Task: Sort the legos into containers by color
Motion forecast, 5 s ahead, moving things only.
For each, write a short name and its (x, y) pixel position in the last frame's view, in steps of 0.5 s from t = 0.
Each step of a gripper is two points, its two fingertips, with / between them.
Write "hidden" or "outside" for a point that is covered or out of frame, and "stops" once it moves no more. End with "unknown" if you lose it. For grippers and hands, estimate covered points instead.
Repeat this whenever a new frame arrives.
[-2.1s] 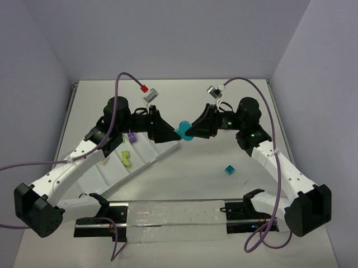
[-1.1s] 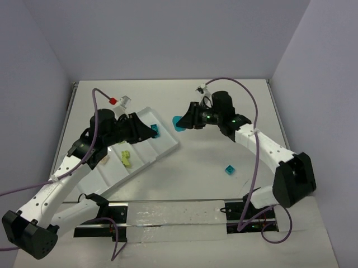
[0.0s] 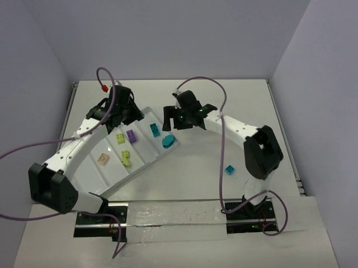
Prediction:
small teal square lego: (230, 170) (230, 170) (230, 170) (230, 170) (230, 171) hidden hidden (157, 136) (157, 140) stops
robot's left gripper: (137, 117)/(142, 114) (143, 118)/(148, 115) (140, 121)/(156, 113) (144, 110)/(161, 102) (142, 106)/(160, 98) (142, 106)/(160, 99) (130, 108)/(148, 98) (114, 116)/(131, 104) (113, 120)/(130, 109) (116, 120)/(134, 110) (119, 120)/(136, 110)
robot's right gripper: (164, 129)/(178, 127) (210, 129)/(226, 133) (226, 156)/(241, 166) (227, 168)/(241, 178) (226, 169)/(234, 175) (224, 165)/(231, 168) (174, 135)/(181, 134) (151, 133)/(165, 130) (187, 112)/(202, 112) (212, 110)/(228, 108) (218, 119)/(232, 117)

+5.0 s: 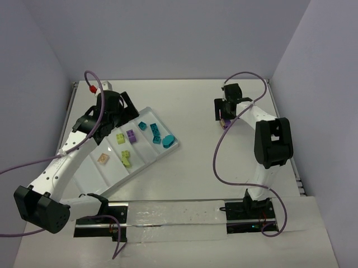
purple curved lego with orange print: (225, 121) (223, 116) (206, 112) (186, 115) (180, 119) (179, 119) (181, 118) (167, 128) (154, 140) (145, 153) (145, 153)
lime green square lego: (224, 123) (221, 118) (202, 113) (182, 117) (176, 121) (175, 122) (169, 125) (140, 123) (117, 124) (117, 129) (135, 128)
purple curved lego with orange print: (224, 124) (220, 119) (199, 114) (178, 118) (172, 123) (171, 124) (165, 127) (137, 125) (114, 126) (114, 131) (131, 130)
robot's left gripper: (119, 120)/(136, 111) (120, 121)/(137, 112) (147, 121)/(161, 118) (166, 121)/(171, 124) (169, 124)/(173, 128) (172, 126)/(174, 128) (167, 130)/(168, 131) (149, 130)/(152, 129) (112, 134)/(117, 130) (112, 138)/(117, 134) (136, 133)/(139, 131)
robot's right gripper: (218, 119)/(231, 118) (223, 117)/(229, 117) (199, 103)/(202, 104) (183, 114)/(183, 114) (179, 116)/(179, 115) (177, 117)/(177, 117) (180, 115)/(180, 115) (178, 114)/(180, 114) (146, 143)/(150, 141) (137, 145)/(146, 142) (161, 124)/(165, 121)

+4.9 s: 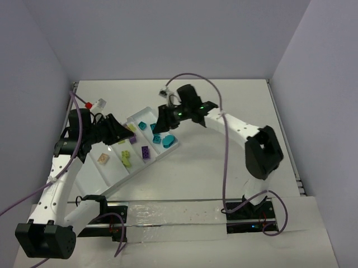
lime green square lego: (131, 128) (143, 127) (143, 128) (143, 128) (157, 124) (178, 116) (180, 118) (157, 135) (133, 151) (135, 158) (133, 161)
purple curved lego with orange print: (128, 130) (139, 130) (139, 131) (139, 131) (135, 133) (129, 133) (135, 142) (137, 145) (139, 148) hidden (140, 149)
robot's left gripper: (129, 135)/(133, 133) (141, 132)/(142, 133) (141, 134)/(142, 135) (141, 134)/(142, 135) (138, 135)/(141, 135) (129, 136)/(134, 133) (127, 140)/(140, 132) (111, 119)/(127, 109) (86, 111)/(103, 97) (88, 115)/(105, 101) (88, 116)/(105, 102)
robot's right gripper: (153, 133)/(157, 130) (156, 126)/(157, 123) (145, 127)/(145, 124) (141, 129)/(140, 128) (168, 109)/(170, 110) (176, 114)/(179, 114) (176, 116)/(180, 116) (163, 128)/(168, 127) (127, 149)/(131, 147) (132, 160)/(139, 156) (127, 156)/(134, 150)

